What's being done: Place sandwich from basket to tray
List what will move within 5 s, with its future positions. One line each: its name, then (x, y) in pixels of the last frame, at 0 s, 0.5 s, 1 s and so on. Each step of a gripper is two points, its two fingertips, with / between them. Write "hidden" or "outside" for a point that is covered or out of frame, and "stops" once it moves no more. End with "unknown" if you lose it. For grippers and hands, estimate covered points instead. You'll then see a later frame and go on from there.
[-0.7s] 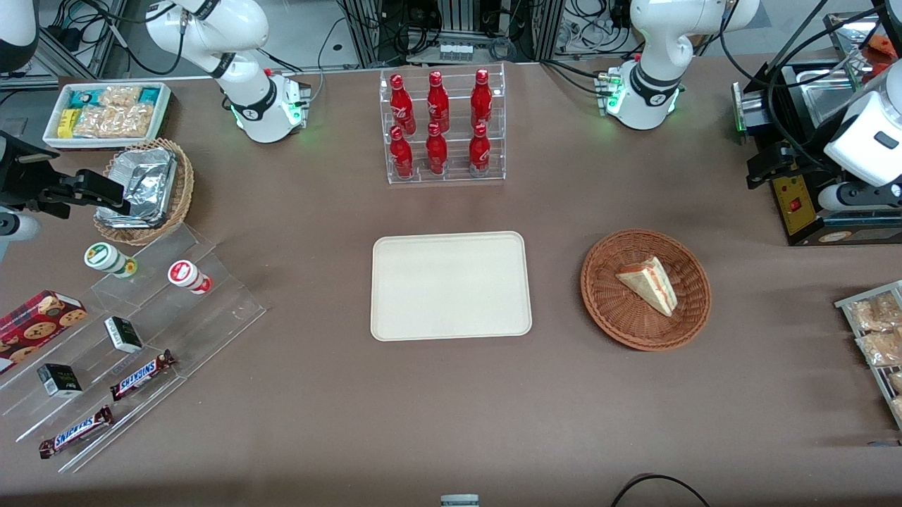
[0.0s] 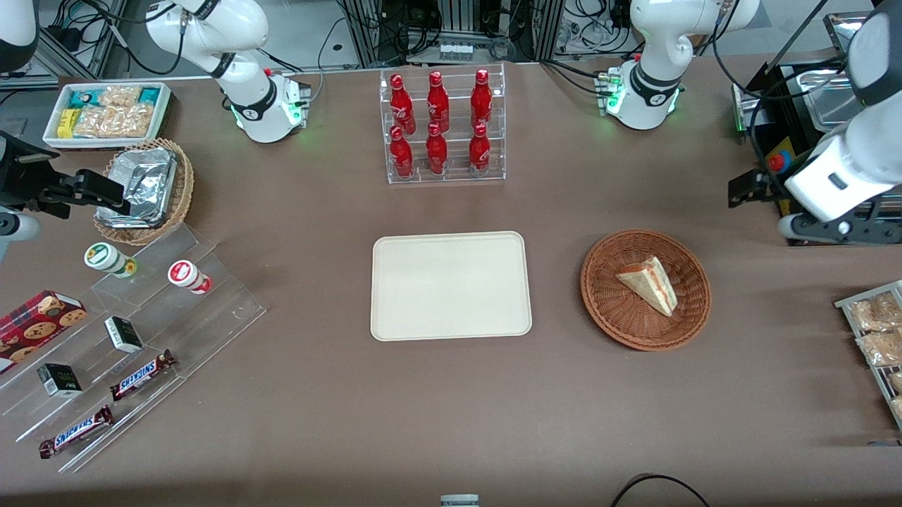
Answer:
triangular sandwich: (650, 284) (650, 284) (650, 284) (650, 284) (650, 284) (650, 284) (650, 284) (645, 284) (605, 291) (536, 299) (474, 295)
gripper: (733, 202)/(788, 208) (698, 236)/(746, 239) (652, 268)/(691, 253) (646, 281)/(675, 255) (642, 283)/(666, 256) (637, 287)/(659, 260) (639, 283)/(652, 264) (644, 277)/(650, 269) (606, 274)/(612, 270) (524, 278)/(531, 276) (468, 278)/(475, 277)

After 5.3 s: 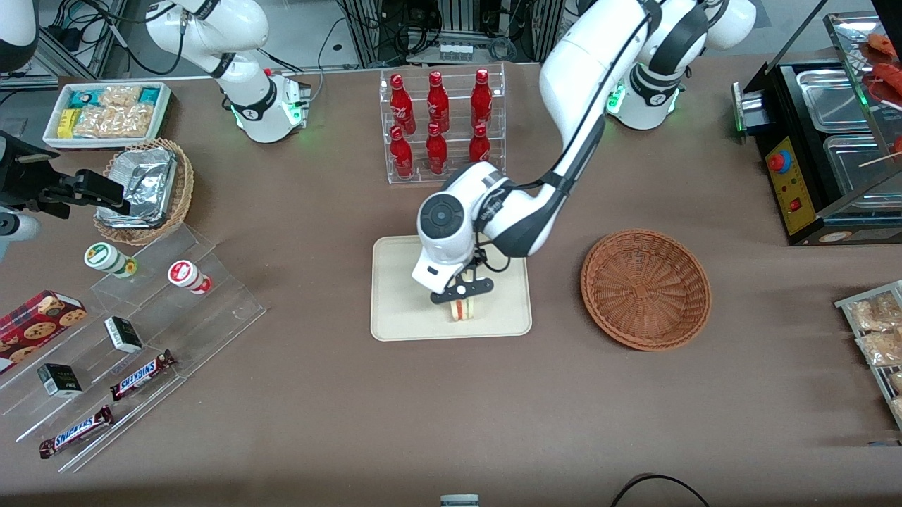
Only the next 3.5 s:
gripper: (455, 273)/(461, 271) (448, 264)/(454, 262) (445, 267)/(456, 263) (425, 272)/(460, 260) (448, 281)/(490, 271) (539, 291)/(585, 284) (590, 279)/(638, 274) (654, 257)/(704, 256)

